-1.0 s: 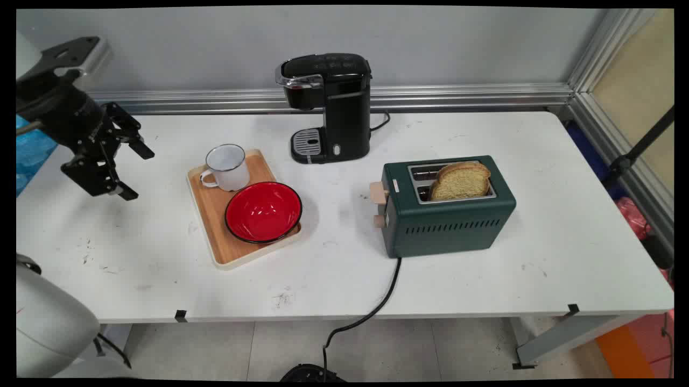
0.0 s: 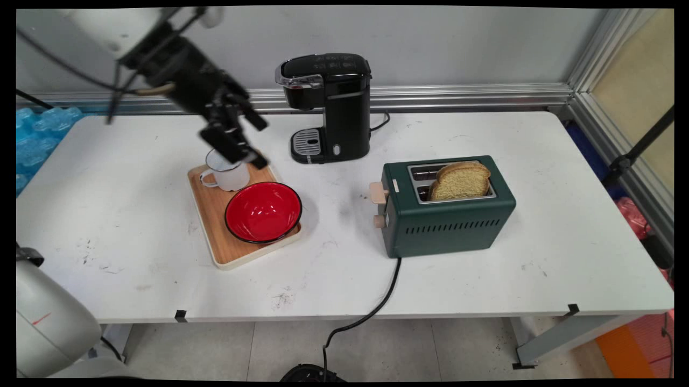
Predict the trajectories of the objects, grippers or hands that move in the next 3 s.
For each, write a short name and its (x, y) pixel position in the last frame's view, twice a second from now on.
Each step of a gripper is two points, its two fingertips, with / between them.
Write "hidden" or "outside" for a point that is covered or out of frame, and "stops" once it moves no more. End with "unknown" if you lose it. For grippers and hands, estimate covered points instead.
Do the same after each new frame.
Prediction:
slice of bread: (460, 187) (460, 187) (460, 187) (460, 187) (459, 190) (458, 198) (458, 204)
beige toaster lever: (377, 192) (377, 192) (377, 192) (377, 192) (377, 196) (376, 204) (376, 211)
black robot gripper: (263, 164)/(264, 126) (322, 168)/(316, 141) (361, 174)/(357, 162) (373, 181)/(371, 176) (375, 192)/(373, 188) (375, 202)/(374, 198) (376, 210)/(375, 205)

